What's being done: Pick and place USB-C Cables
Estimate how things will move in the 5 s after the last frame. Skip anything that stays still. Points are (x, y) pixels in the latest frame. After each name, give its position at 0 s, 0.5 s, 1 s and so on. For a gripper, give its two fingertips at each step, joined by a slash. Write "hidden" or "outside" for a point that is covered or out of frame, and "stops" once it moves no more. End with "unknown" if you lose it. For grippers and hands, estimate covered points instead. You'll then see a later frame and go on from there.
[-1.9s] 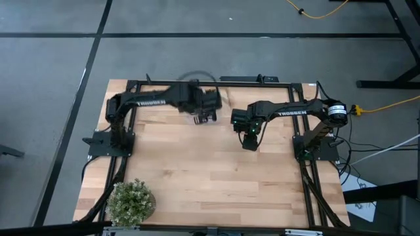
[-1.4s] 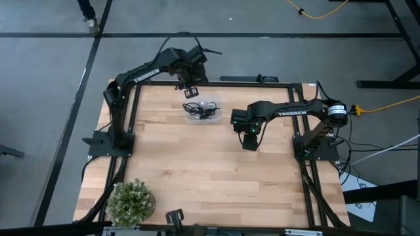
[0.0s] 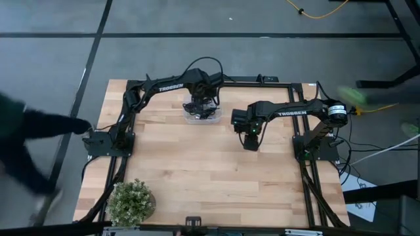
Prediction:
robot's left gripper: (198, 94)/(197, 98) (194, 94)/(196, 98) (190, 100)/(191, 105) (154, 94)/(156, 99) (152, 107)/(152, 112) (156, 119)/(155, 123) (161, 125)/(160, 129) (164, 132)/(163, 137) (167, 135)/(166, 139) stops
robot's right gripper: (249, 141)/(249, 136) (250, 142)/(252, 137) (258, 153)/(258, 148) (279, 135)/(277, 129) (286, 141)/(282, 136) (287, 147)/(283, 142) (282, 150)/(278, 145) (281, 151)/(278, 145) (280, 151)/(277, 146) (279, 151)/(275, 145) (271, 152)/(268, 147)

